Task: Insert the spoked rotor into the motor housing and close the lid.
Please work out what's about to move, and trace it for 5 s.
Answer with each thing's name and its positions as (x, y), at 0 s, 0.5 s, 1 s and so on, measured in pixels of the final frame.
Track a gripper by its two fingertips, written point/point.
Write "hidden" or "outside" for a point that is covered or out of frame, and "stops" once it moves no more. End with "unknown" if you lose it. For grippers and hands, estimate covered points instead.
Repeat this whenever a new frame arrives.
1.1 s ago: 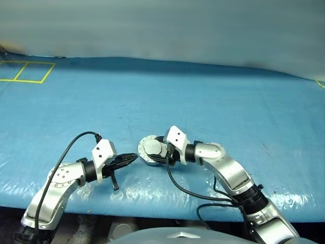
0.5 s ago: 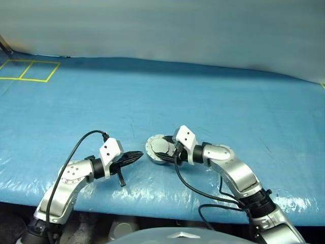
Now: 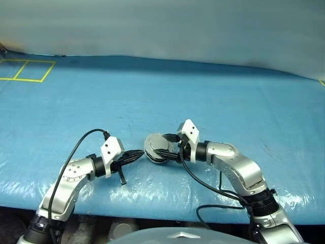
cylindrical silver motor housing: (158, 150) (157, 150) (157, 149) (159, 150) (162, 150) (164, 150) (164, 150) (164, 150) (163, 150) (162, 147) (158, 143)
left gripper: (144, 152)/(144, 151) (144, 152)/(143, 151) (144, 152)/(144, 150) (148, 149)/(147, 148) (152, 146)/(151, 145) (155, 144)/(154, 142) (155, 144)/(153, 142) (154, 144)/(153, 143) (154, 144)/(152, 143) (154, 142)/(152, 142) (153, 134)/(151, 136)
right gripper: (154, 150)/(162, 136) (153, 150)/(161, 136) (152, 151)/(160, 136) (153, 152)/(162, 137) (155, 153)/(165, 137) (159, 152)/(169, 138) (172, 142)/(176, 141) (177, 144)/(178, 147) (168, 144)/(170, 149) (171, 140)/(171, 144) (168, 137)/(168, 141)

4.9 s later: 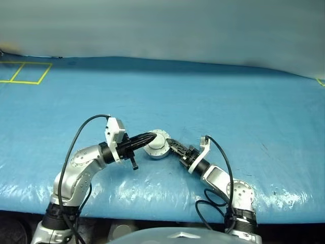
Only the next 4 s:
round silver lid: (157, 142) (155, 132) (152, 121) (148, 124) (149, 127) (151, 128) (140, 121) (128, 123) (116, 125)
cylindrical silver motor housing: (157, 145) (155, 135) (152, 125) (149, 127) (149, 130) (152, 130) (141, 124) (129, 126) (117, 128)
left gripper: (157, 134)/(154, 136) (150, 133)/(146, 133) (146, 131)/(140, 129) (159, 119)/(153, 125) (152, 117)/(148, 124) (154, 119)/(150, 125) (138, 112)/(132, 119) (115, 113)/(104, 121) (92, 115)/(76, 123)
right gripper: (167, 139)/(167, 143) (166, 130)/(166, 135) (164, 120)/(164, 127) (161, 120)/(161, 128) (160, 122)/(161, 129) (160, 119)/(162, 128) (159, 118)/(161, 126) stops

